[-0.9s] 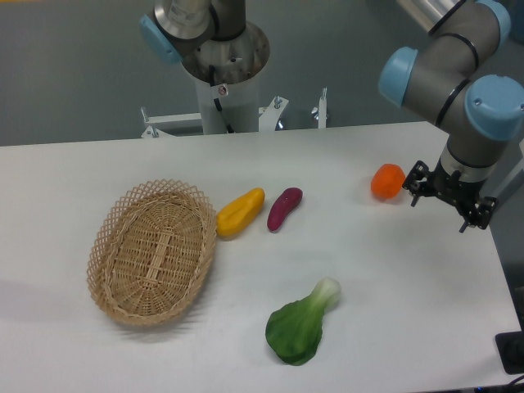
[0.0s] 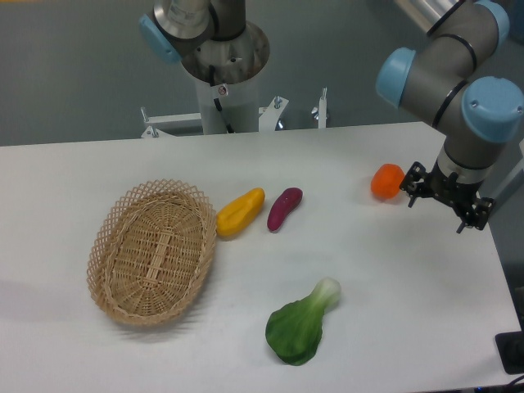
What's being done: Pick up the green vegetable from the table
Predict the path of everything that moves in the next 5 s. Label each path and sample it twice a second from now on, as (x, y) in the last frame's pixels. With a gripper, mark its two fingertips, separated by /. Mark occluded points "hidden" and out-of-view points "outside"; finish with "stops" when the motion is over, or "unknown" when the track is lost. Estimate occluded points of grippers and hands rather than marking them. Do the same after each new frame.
green bok choy: (301, 323) (301, 323) (301, 323) (301, 323) (301, 323) (301, 323) (304, 325) (310, 319) (334, 303) (368, 280) (398, 266)
gripper: (458, 228)/(414, 205) (424, 250)/(379, 227) (383, 285)/(341, 260) (355, 299)/(317, 273) (346, 301)/(310, 275) (341, 315)/(304, 290) (325, 307)/(318, 301) (327, 300)/(322, 297) (351, 286)/(345, 283) (386, 255)/(380, 252) (419, 244)/(413, 241)

